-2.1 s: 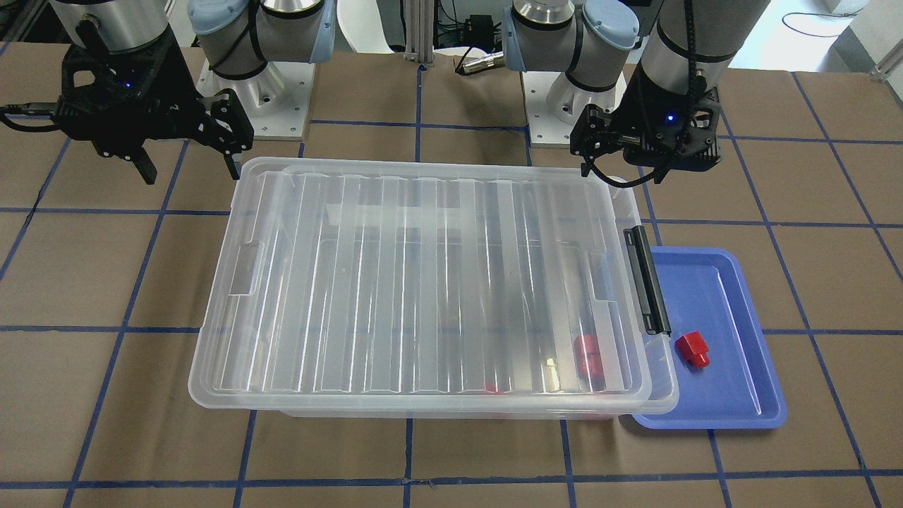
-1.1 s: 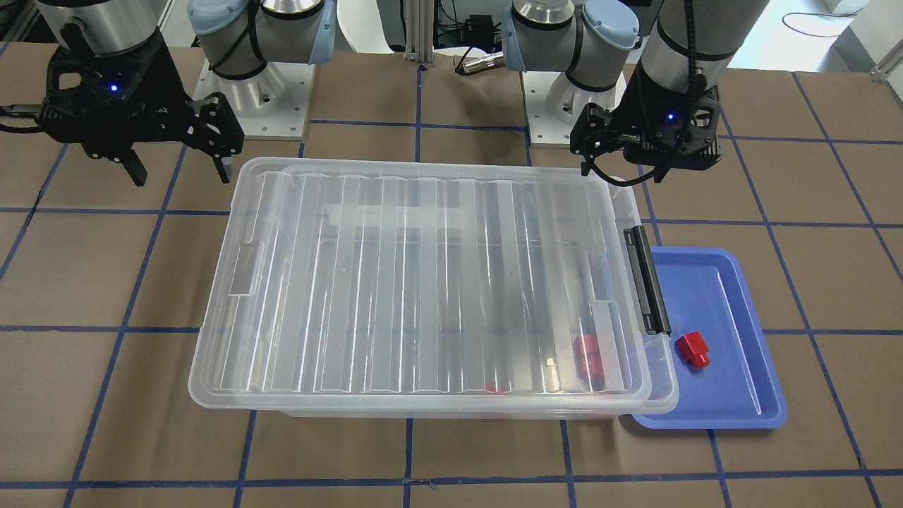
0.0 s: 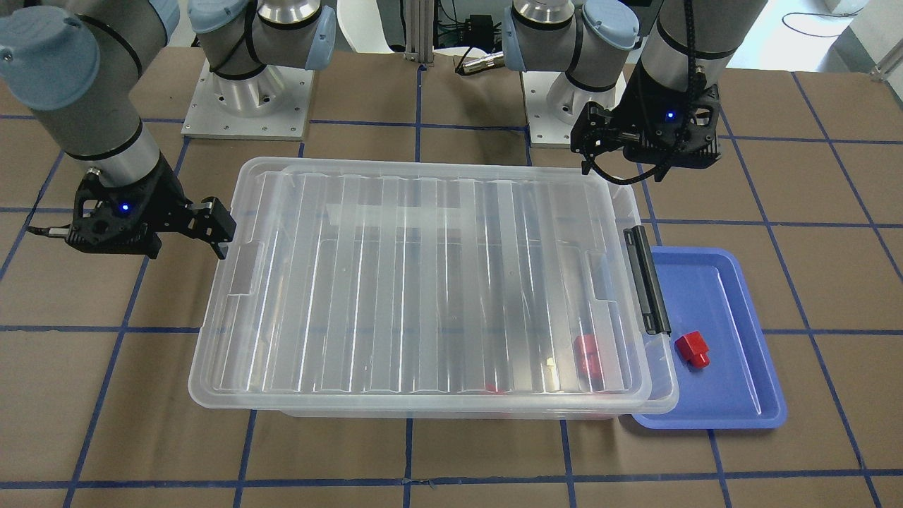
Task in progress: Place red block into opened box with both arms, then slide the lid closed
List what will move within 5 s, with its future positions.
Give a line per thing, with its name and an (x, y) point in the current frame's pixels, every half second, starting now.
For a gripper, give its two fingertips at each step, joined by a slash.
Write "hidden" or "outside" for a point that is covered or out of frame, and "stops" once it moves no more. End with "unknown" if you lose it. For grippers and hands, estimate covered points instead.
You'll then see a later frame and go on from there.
clear plastic lid: (422, 284) (422, 284) (412, 283) (380, 282) (346, 282) (313, 280) (286, 279) (272, 278) stops
robot's left gripper: (652, 178)/(586, 172) (653, 177)/(587, 170) (652, 178)/(586, 171) (651, 179)/(586, 172) (651, 179)/(585, 172) (659, 183)/(593, 177) (706, 213)/(642, 214) (775, 251)/(719, 262) (758, 293)/(707, 305) (737, 324)/(690, 335) (724, 343)/(680, 355)
robot's right gripper: (222, 253)/(159, 252) (234, 263)/(173, 263) (228, 274)/(165, 276) (191, 278)/(128, 280) (157, 276)/(91, 278) (125, 272)/(58, 275) (96, 267)/(27, 270) (84, 266)/(15, 268) (72, 260)/(0, 261) (42, 181)/outside (61, 154)/outside

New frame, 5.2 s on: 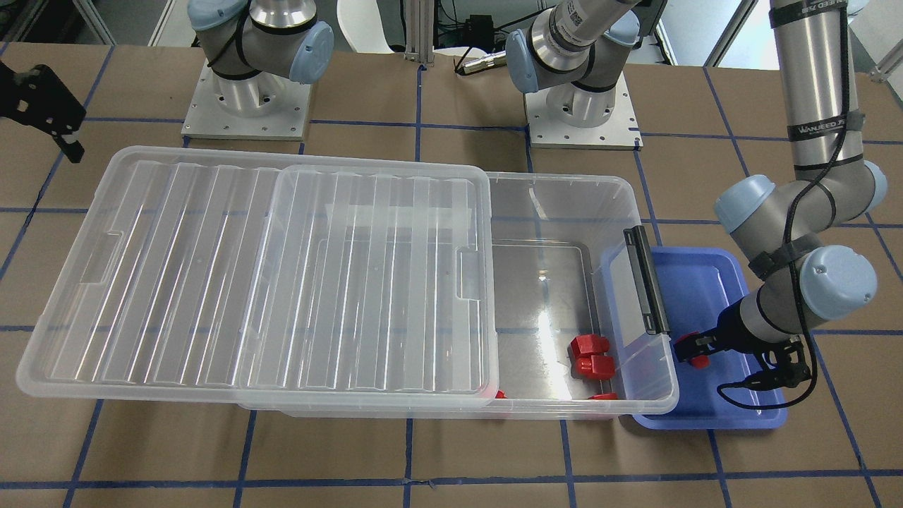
red block: (691, 349) (699, 349) (730, 343) (752, 326) (690, 323) (625, 325) (568, 326) (562, 328) (557, 330) stops
robot's left gripper: (720, 347)/(678, 357) (704, 353)/(687, 357) (738, 354)/(720, 358) (761, 325)/(737, 328) (674, 305)/(649, 305) (596, 299)/(574, 299) (572, 321)/(552, 322) (564, 326)/(545, 327) (560, 328)/(542, 328) (559, 327)/(540, 327) (579, 328)/(531, 329)
robot's right gripper: (92, 164)/(11, 166) (202, 185)/(128, 181) (218, 185)/(146, 177) (208, 183)/(135, 174) (202, 179)/(127, 170) (205, 179)/(131, 171) (206, 182)/(131, 175) (168, 182)/(92, 176) (46, 151)/outside outside outside

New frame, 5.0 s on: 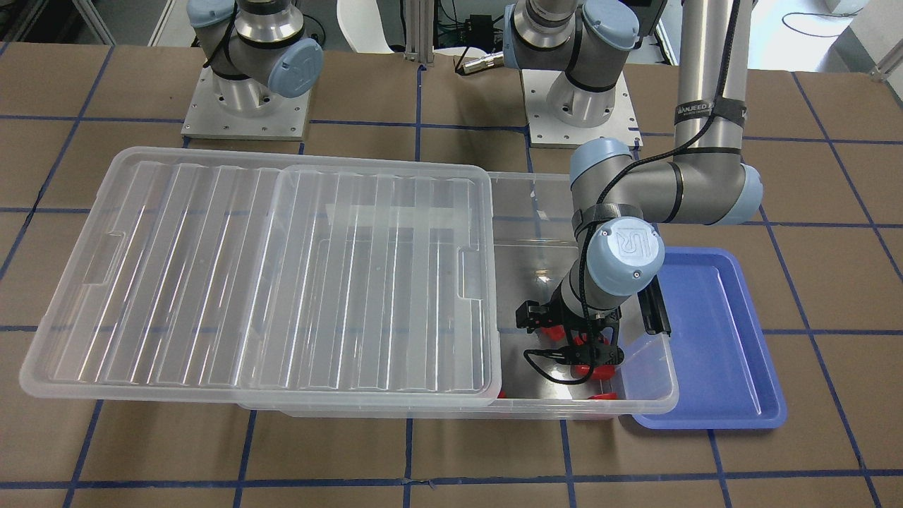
clear plastic lid: (269, 278) (269, 278) (269, 278) (269, 278) (280, 278) (309, 280) (337, 281) (369, 283) (403, 284) (413, 284) (424, 284)
robot's left gripper: (580, 328)/(532, 329) (612, 319)/(553, 321) (646, 257)/(580, 260) (649, 212)/(583, 214) (650, 203)/(584, 199) stops
robot's right gripper: outside (4, 169)/outside (48, 209)/outside (64, 221)/(2, 226) (75, 228)/(15, 232) (91, 233)/(31, 237) (126, 247)/(66, 250) (169, 253)/(108, 254) (200, 259)/(140, 258) (221, 269)/(161, 268) (207, 261)/(141, 260)

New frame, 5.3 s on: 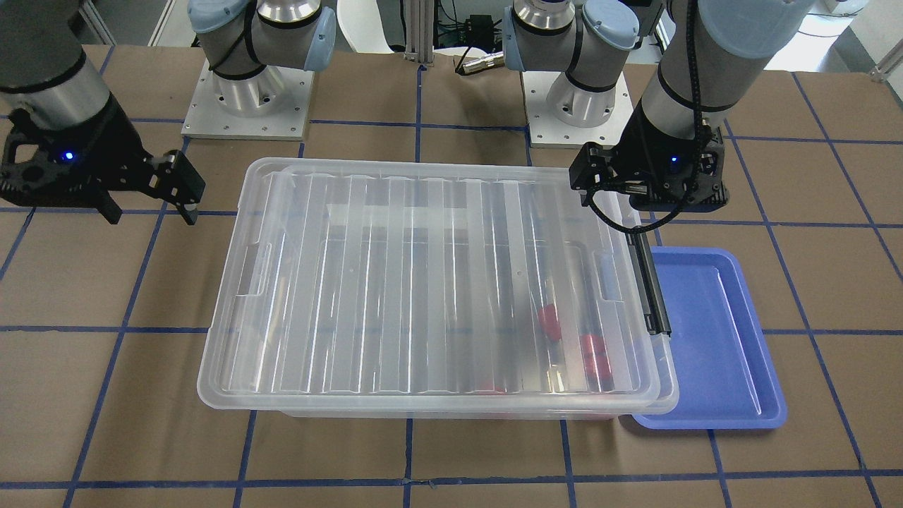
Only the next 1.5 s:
robot's right gripper: (192, 219)/(121, 217) (207, 169)/(133, 166) (234, 177)/(159, 173) (232, 180)/(156, 176)

